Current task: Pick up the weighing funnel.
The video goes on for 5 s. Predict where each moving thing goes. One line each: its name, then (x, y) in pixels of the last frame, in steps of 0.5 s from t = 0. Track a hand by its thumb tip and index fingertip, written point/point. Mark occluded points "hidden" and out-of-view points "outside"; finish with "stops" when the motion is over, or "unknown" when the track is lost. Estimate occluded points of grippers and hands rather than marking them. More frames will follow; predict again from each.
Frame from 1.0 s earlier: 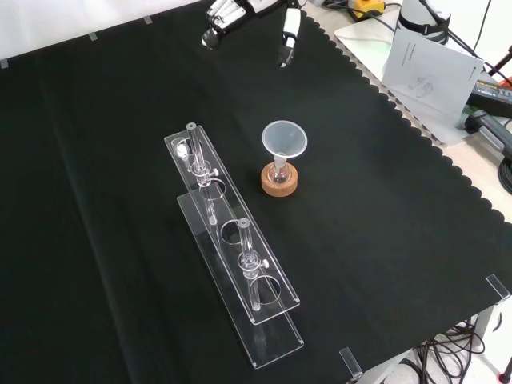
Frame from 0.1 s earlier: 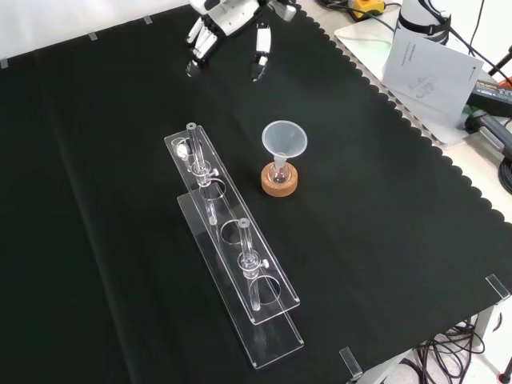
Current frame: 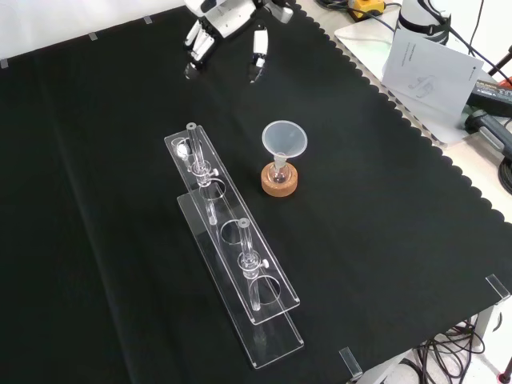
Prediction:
white and black five-fingered robot hand: (251, 82)/(188, 77) (227, 90)/(166, 86) (210, 118)/(152, 118) (202, 125)/(144, 126) (205, 132)/(148, 136) (206, 138)/(150, 144) (205, 143)/(151, 150) (204, 147)/(153, 155) (202, 150)/(153, 156) (199, 147)/(166, 150) (200, 148)/(167, 151)

